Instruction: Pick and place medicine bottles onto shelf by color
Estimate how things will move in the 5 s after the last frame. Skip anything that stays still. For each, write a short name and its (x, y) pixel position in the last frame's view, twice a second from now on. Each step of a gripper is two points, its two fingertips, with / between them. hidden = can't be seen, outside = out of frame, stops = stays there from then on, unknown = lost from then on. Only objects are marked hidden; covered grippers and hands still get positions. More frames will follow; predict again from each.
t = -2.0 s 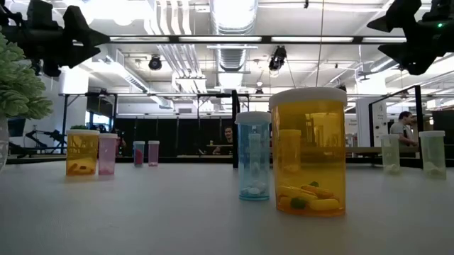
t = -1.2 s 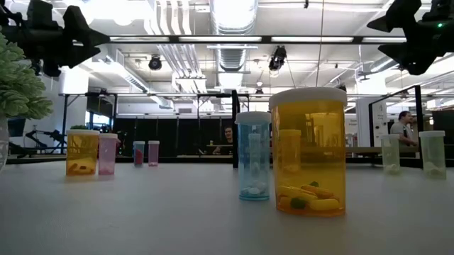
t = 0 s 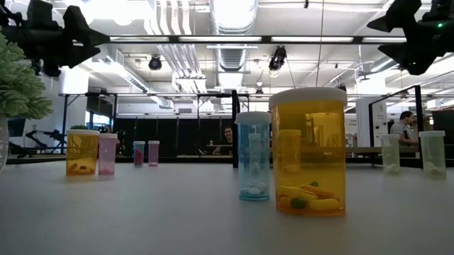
robot's left gripper: (99, 51)/(109, 42) (99, 51)/(109, 42) (99, 51)/(109, 42) (99, 51)/(109, 42) (99, 51)/(109, 42) (99, 51)/(109, 42) (108, 65)/(118, 60) (112, 71)/(123, 64) (134, 68)/(147, 60) (155, 89)/(171, 83) (156, 116)/(174, 111)

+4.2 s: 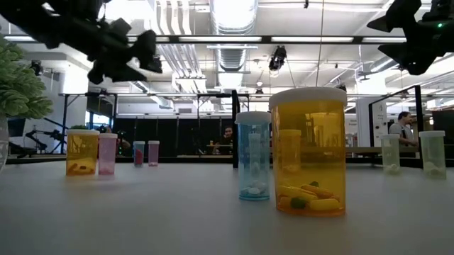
pink pill bottle: (153, 154) (153, 154) (153, 154) (153, 154) (153, 154) (153, 154) (154, 153) (157, 153) (172, 149) (196, 148) (212, 150)
robot's left gripper: (145, 76)/(159, 69) (158, 101)/(174, 95) (148, 125)/(168, 121) (145, 138)/(165, 134) (146, 138)/(163, 133) (146, 151)/(163, 147) (149, 151)/(158, 149) (152, 151)/(160, 150) (168, 145)/(177, 143) (195, 146)/(204, 144) (214, 146)/(223, 144)

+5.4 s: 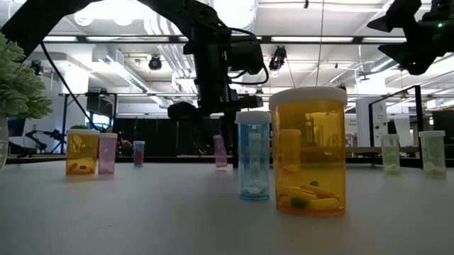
robot's left gripper: (218, 147)/(226, 146) (221, 147)/(228, 146) (220, 148)/(227, 148) (218, 149)/(232, 147) (215, 136)/(236, 132) (180, 105)/(198, 103) (130, 114)/(148, 114) (127, 126)/(146, 127) (129, 141)/(148, 142) (131, 146)/(149, 148) (136, 146)/(147, 147)

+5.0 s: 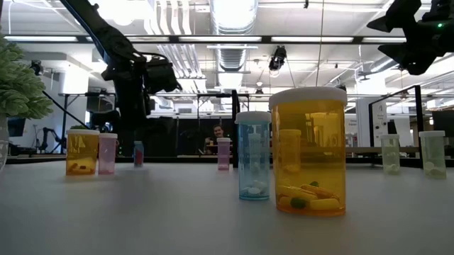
blue bottle with red pills: (139, 154) (138, 154) (156, 149) (178, 141) (191, 142) (202, 147) (212, 152) stops
robot's left gripper: (136, 146)/(147, 147) (137, 146)/(145, 147) (153, 146)/(161, 146) (181, 131)/(188, 129) (197, 137)/(205, 135) (210, 138)/(218, 136) (214, 141)/(222, 140) (215, 141)/(223, 140) (215, 141)/(223, 140) (215, 142)/(223, 141) (210, 141)/(229, 139)

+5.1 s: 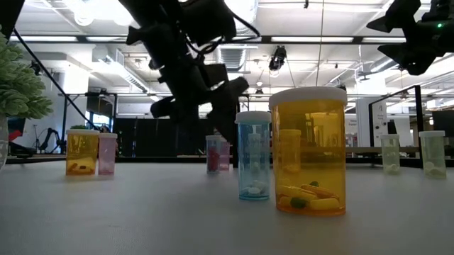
robot's left gripper: (211, 135)/(233, 132) (218, 111)/(243, 104) (222, 93)/(248, 85) (218, 92)/(246, 83) (172, 102)/(195, 105) (108, 109)/(130, 108) (76, 123)/(95, 122) (85, 126)/(101, 124) (82, 136)/(95, 133) (89, 139)/(97, 136) (91, 135)/(98, 134)

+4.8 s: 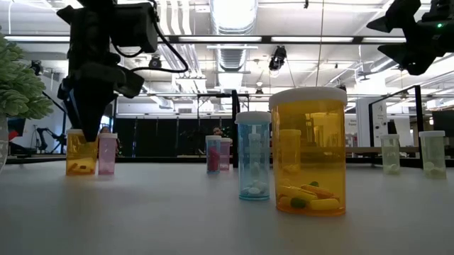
orange pill bottle: (82, 152) (90, 152) (97, 152) stops
pink pill bottle: (107, 154) (108, 154) (108, 154) (108, 154) (107, 154) (110, 153) (116, 151) (123, 148) (143, 147) (170, 150) (185, 153)
robot's left gripper: (90, 138)/(96, 136) (111, 123)/(116, 124) (128, 113)/(133, 114) (108, 124)/(129, 122) (97, 127)/(125, 125) (94, 140)/(124, 141) (101, 141)/(117, 141) (118, 137)/(132, 136) (138, 139)/(150, 137) (169, 139)/(180, 138) (186, 142)/(195, 141)

